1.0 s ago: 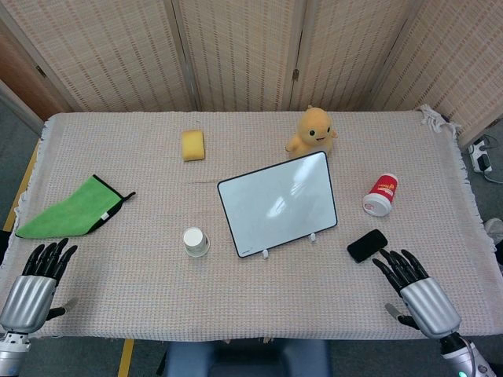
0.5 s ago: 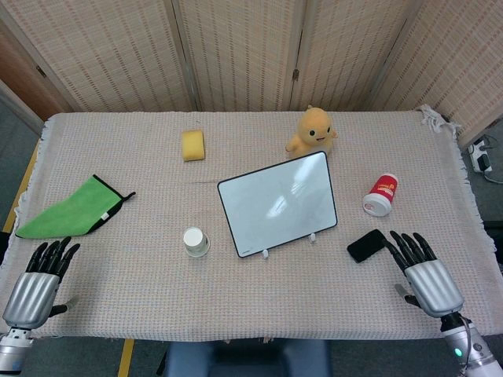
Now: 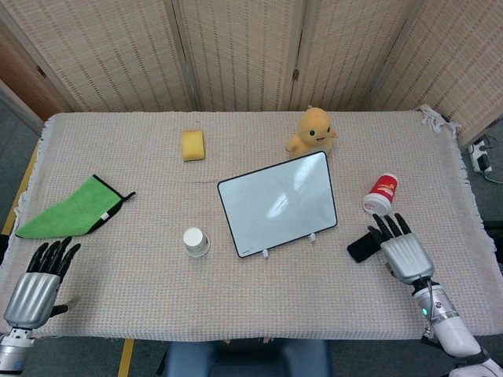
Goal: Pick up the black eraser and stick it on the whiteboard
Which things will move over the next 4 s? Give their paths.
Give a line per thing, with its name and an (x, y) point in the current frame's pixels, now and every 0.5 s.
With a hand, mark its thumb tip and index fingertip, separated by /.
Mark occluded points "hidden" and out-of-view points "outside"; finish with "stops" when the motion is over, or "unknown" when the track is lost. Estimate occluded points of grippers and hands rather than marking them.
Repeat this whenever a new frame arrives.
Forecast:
black eraser: (367, 246) (367, 246) (367, 247) (358, 237) (323, 214) (312, 201) (307, 196) stops
right robot hand: (391, 273)/(369, 227) (384, 262)/(369, 229) (375, 258)/(363, 230) (369, 251)/(357, 221) (333, 231)/(327, 202) (320, 217)/(313, 188) (316, 213)/(307, 176) (340, 242)/(328, 194) (373, 280)/(357, 226)

